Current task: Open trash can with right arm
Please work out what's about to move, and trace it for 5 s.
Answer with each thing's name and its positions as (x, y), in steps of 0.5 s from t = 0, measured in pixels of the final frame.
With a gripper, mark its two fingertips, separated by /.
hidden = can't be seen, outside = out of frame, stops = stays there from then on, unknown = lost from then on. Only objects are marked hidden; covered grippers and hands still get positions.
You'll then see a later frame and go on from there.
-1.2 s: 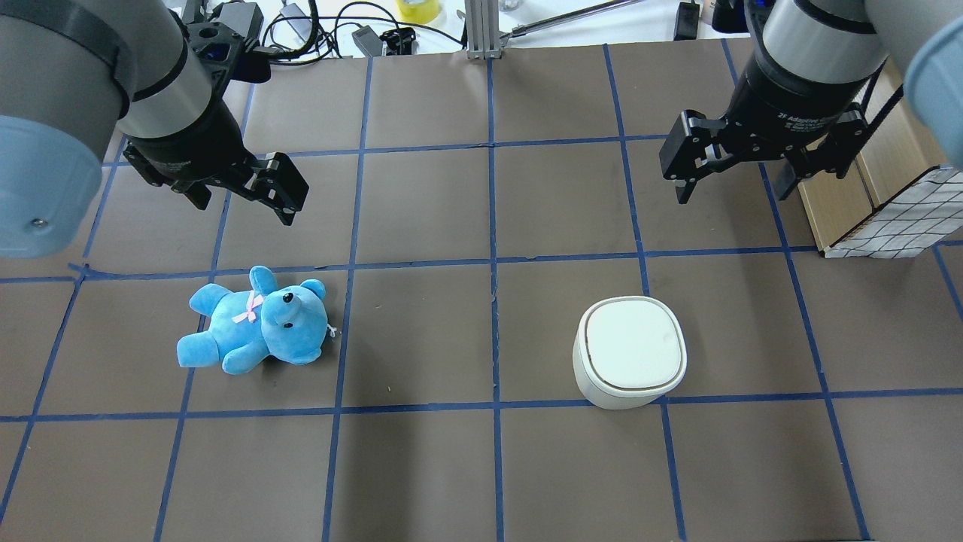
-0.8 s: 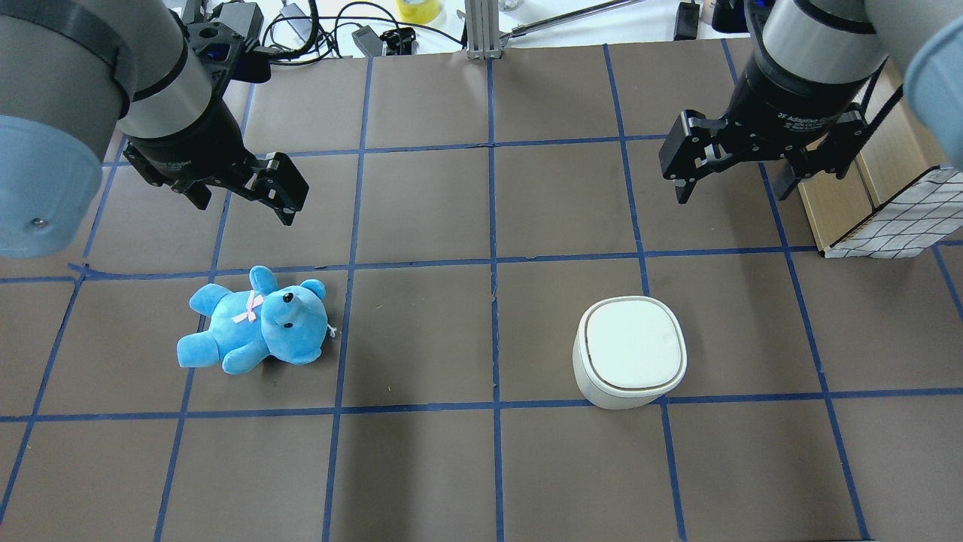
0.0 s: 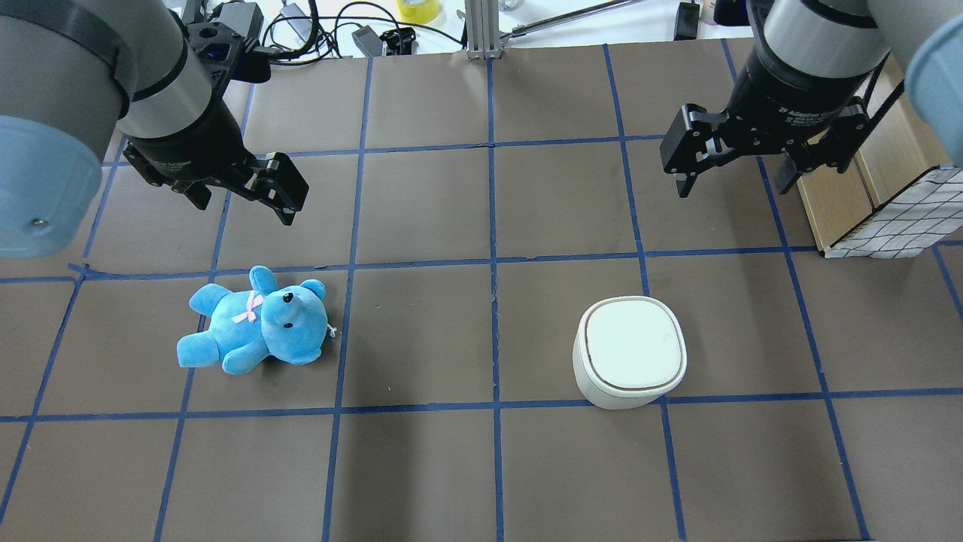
robot's right gripper: (684, 190)/(776, 188) (683, 180)/(776, 178) (686, 178)/(778, 176) (687, 181)/(780, 179) (686, 182)/(779, 180) (686, 190)/(778, 188) (685, 200)/(777, 198) (694, 221)/(752, 221) (704, 261)/(711, 262) (692, 303)/(692, 303) (680, 333)/(680, 333)

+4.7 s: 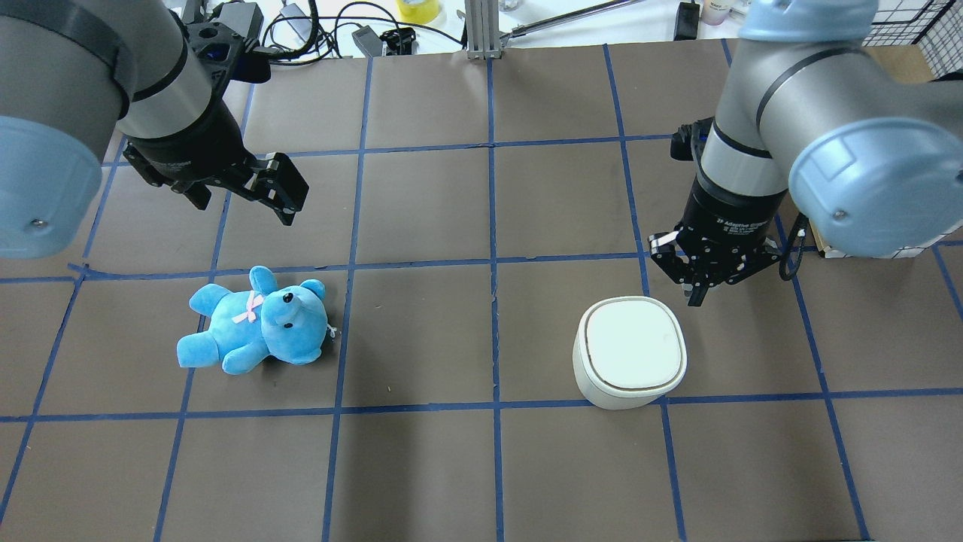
robot's right gripper: (685, 316)/(685, 316) (678, 343)/(678, 343) (667, 353)/(667, 353) (666, 344)/(666, 344) (681, 301)/(682, 301) (696, 208)/(767, 207) (699, 184)/(791, 182) (684, 170)/(773, 172) (675, 172)/(763, 174) stops

